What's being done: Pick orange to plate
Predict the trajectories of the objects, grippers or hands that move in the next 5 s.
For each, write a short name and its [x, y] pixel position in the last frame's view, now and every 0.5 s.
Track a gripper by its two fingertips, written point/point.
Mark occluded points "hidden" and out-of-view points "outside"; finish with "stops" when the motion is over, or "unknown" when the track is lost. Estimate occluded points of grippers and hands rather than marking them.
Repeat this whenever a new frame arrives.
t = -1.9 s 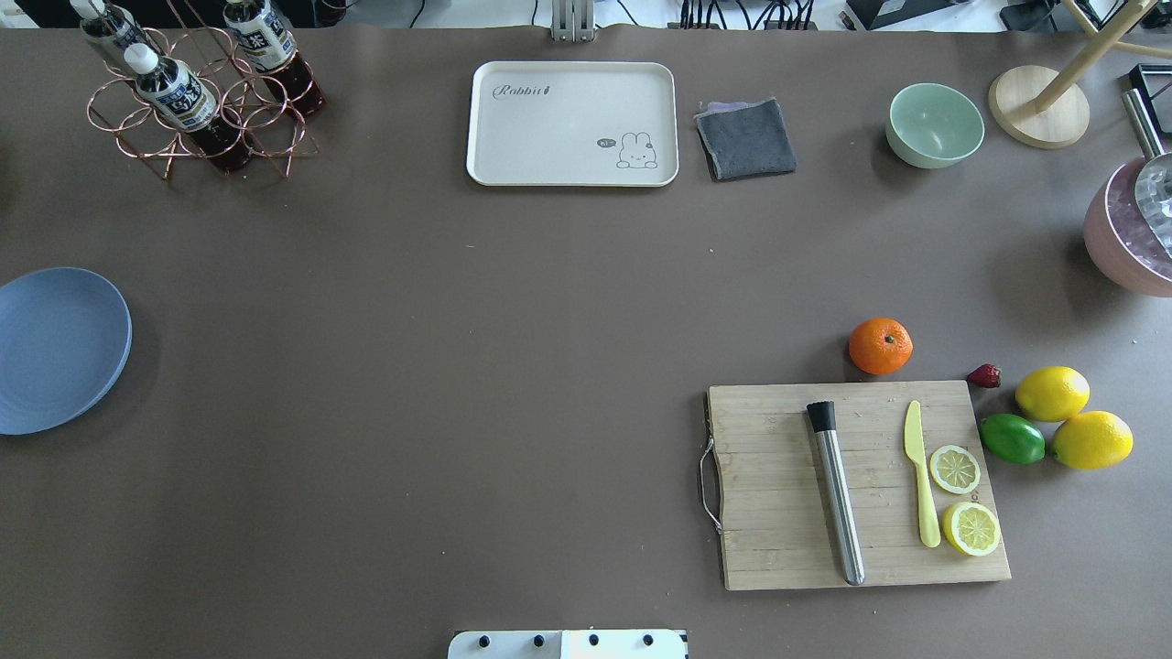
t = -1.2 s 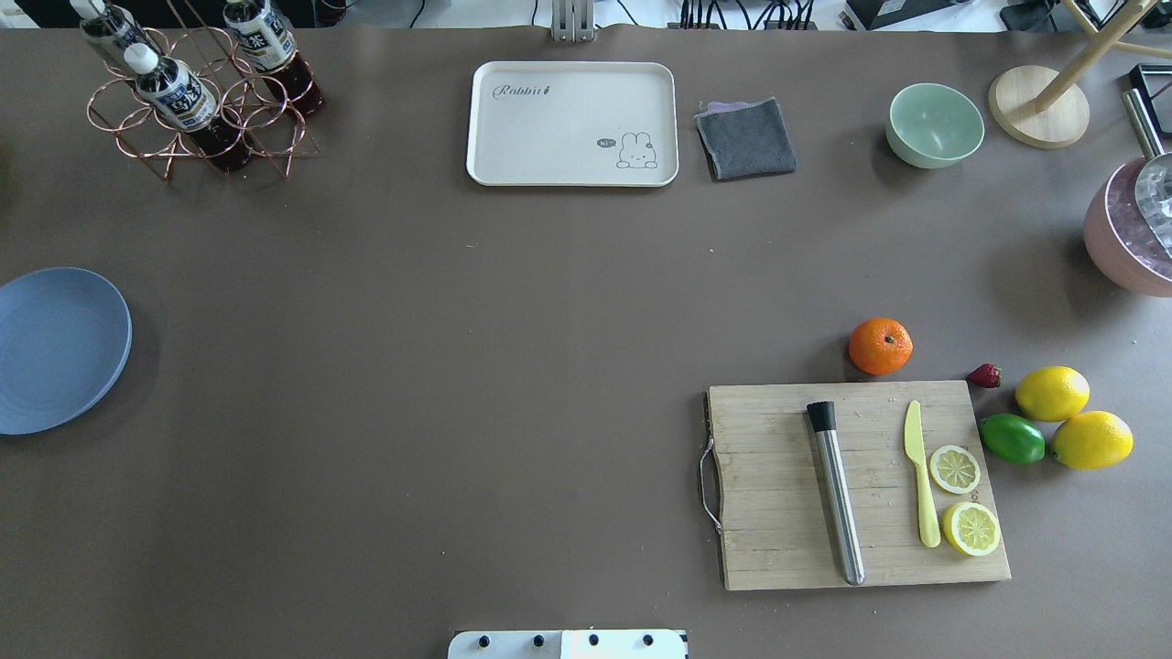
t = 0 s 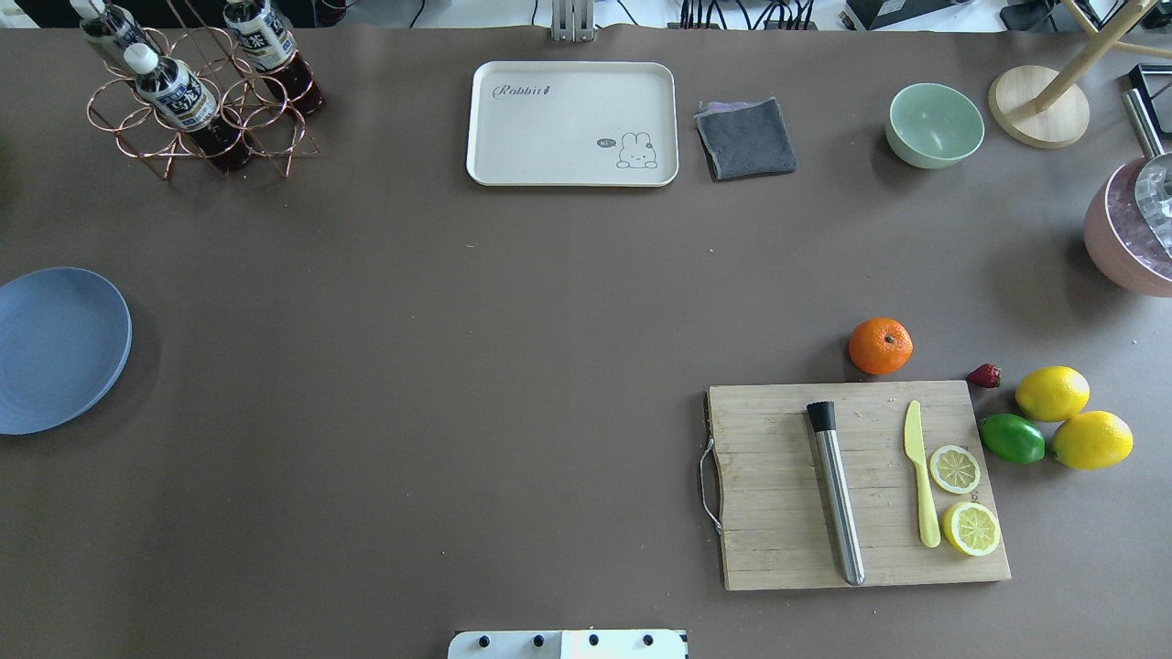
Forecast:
robot's left gripper: outside outside outside outside outside outside outside outside/[3, 333] outside/[8, 339] outside/[8, 345] [1, 339]/[3, 339]

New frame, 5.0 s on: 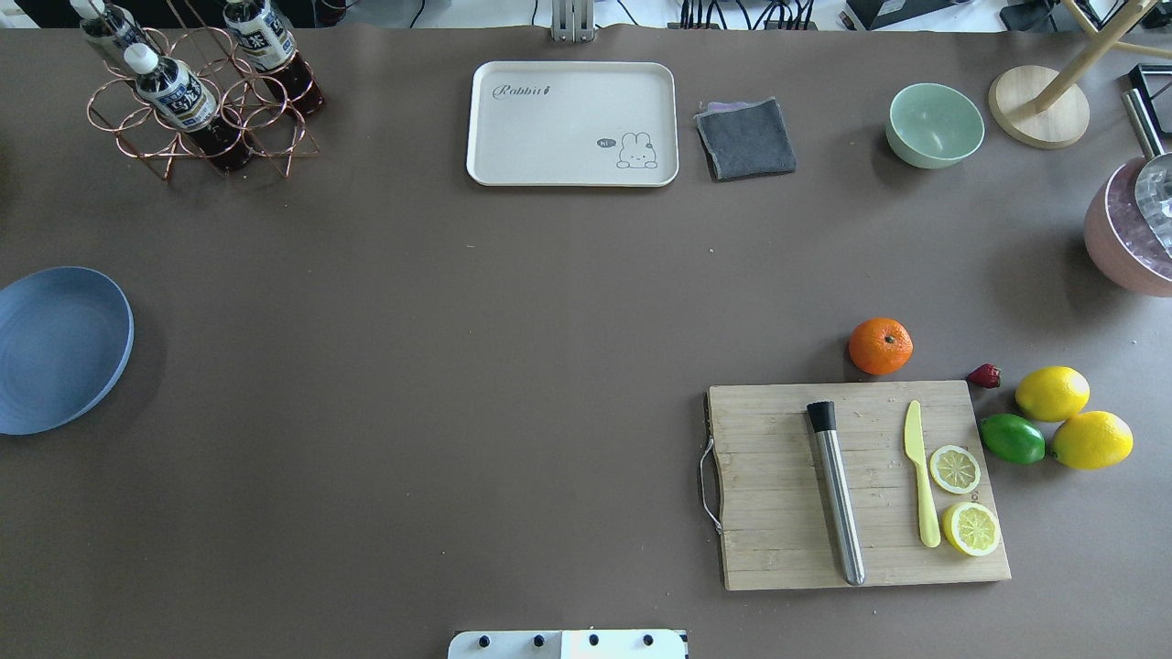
blue plate: [40, 350] [138, 297] [334, 319] [511, 357] [565, 398] [571, 407] stops
orange: [881, 346] [881, 346] [881, 346] [881, 346] [881, 346] [881, 346] [881, 346] [881, 346] [881, 346] [876, 341] [793, 353]
robot's left gripper: outside/[1, 340] [59, 309]/[61, 309] [249, 325]/[251, 324] [430, 386]/[433, 385] [483, 426]/[486, 425] [486, 431]/[488, 431] [481, 433]/[494, 428] [458, 436]/[510, 415] [454, 436]/[514, 412] [455, 432]/[514, 408] [434, 431]/[494, 406]
robot's right gripper: outside outside [1029, 250]/[1097, 251] [925, 289]/[992, 288] [892, 311]/[958, 308] [875, 329]/[941, 323] [862, 337]/[927, 331] [855, 343]/[919, 336] [851, 347]/[911, 341] [846, 344]/[896, 340] [774, 328]/[828, 328]

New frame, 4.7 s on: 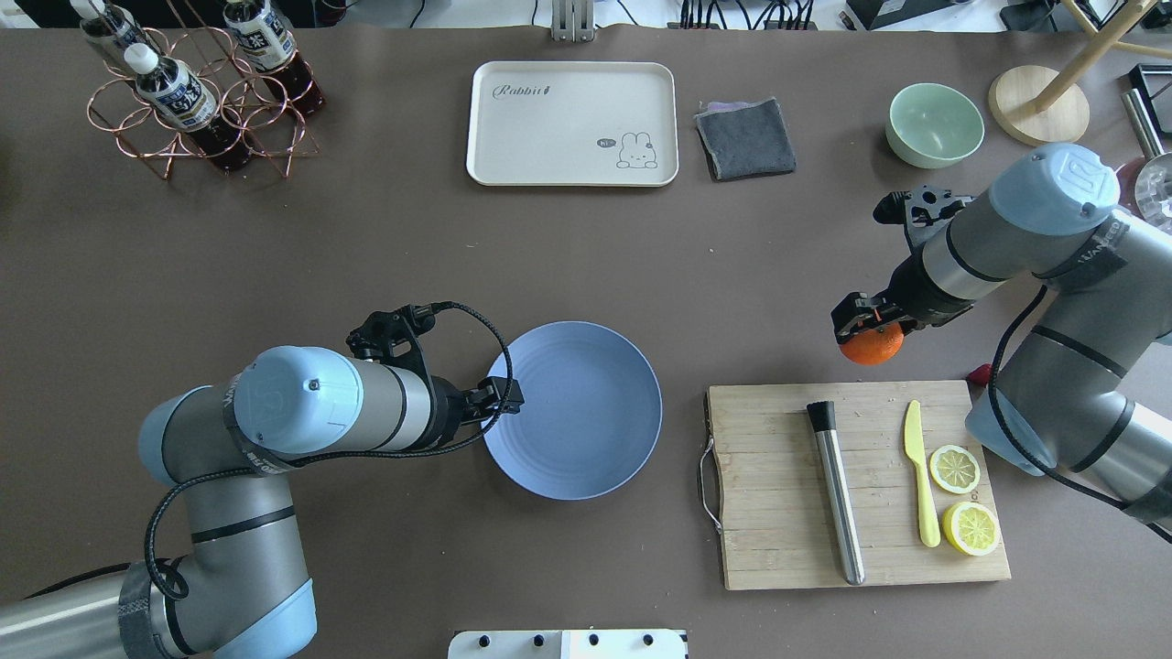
orange: [870, 337] [746, 363] [623, 388] [591, 401] [582, 409] stops
robot's left gripper: [455, 431]/[514, 407] [398, 423]/[458, 399] [336, 401]/[397, 381] [330, 399]/[391, 379] [330, 399]/[391, 379] [340, 395]/[401, 375] [317, 369]/[379, 349] [187, 323]/[252, 312] outside/[29, 287] outside outside
robot's right gripper: [837, 336]/[887, 332] [713, 340]/[768, 343] [582, 381]/[637, 387] [557, 407]/[611, 411] [552, 414]/[605, 418] [540, 409]/[609, 418] [644, 339]/[715, 352] [882, 291]/[949, 287] [1144, 302]/outside outside outside

